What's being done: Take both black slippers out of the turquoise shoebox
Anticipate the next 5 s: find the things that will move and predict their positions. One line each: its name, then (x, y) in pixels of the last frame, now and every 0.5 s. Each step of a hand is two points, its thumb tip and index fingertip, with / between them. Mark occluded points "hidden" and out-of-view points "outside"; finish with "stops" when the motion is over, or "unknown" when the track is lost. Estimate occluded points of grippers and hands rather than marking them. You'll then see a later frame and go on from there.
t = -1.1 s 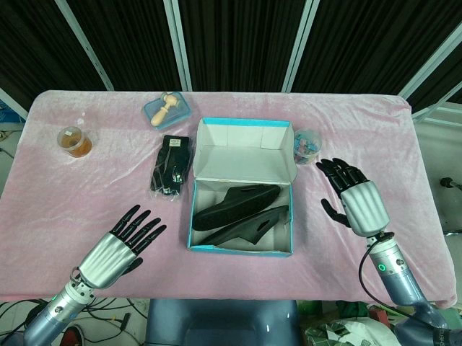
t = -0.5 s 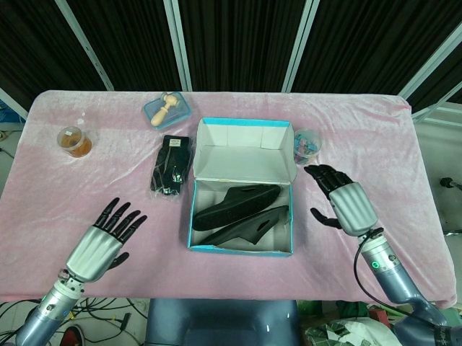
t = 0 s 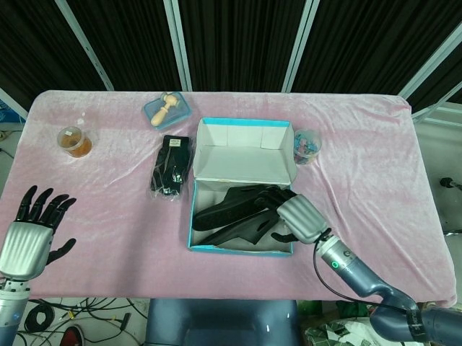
black slipper: (245, 226) (245, 226) (245, 227) (245, 228) (244, 232) (245, 225) (301, 182) (355, 185) (380, 182) (378, 196) (359, 196)
left robot hand: (74, 240)/(76, 200) (66, 239)/(64, 198) (66, 238)/(64, 197) (65, 240)/(63, 199) (62, 241)/(59, 200) (75, 243)/(75, 203) (84, 242)/(88, 202) (83, 239)/(86, 199) (96, 240)/(99, 198) (133, 231)/(136, 187) (180, 219)/(183, 178)
right robot hand: (272, 234)/(255, 201) (260, 242)/(242, 212) (264, 241)/(248, 213) (265, 242)/(252, 216) (261, 241)/(250, 220) (264, 233)/(256, 210) (320, 198)/(323, 173) (367, 200)/(371, 176) (389, 197)/(393, 174) (373, 216)/(363, 170) (335, 234)/(320, 194)

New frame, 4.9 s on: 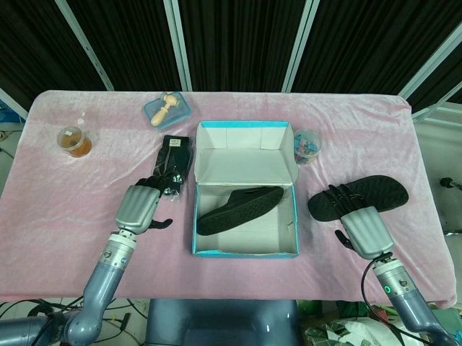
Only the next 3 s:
black slipper: (240, 209) (240, 209) (240, 209) (242, 208) (247, 206) (252, 205) (207, 195)
left robot hand: (172, 221)/(172, 178) (214, 213)/(230, 176) (224, 213)/(237, 176) (231, 215)/(245, 179) (234, 215)/(244, 183) (233, 216)/(244, 184) (188, 211)/(195, 175)
right robot hand: (336, 231)/(323, 192) (327, 242)/(310, 204) (330, 242)/(313, 203) (330, 241)/(315, 202) (329, 239)/(314, 200) (328, 237)/(314, 198) (339, 227)/(329, 187)

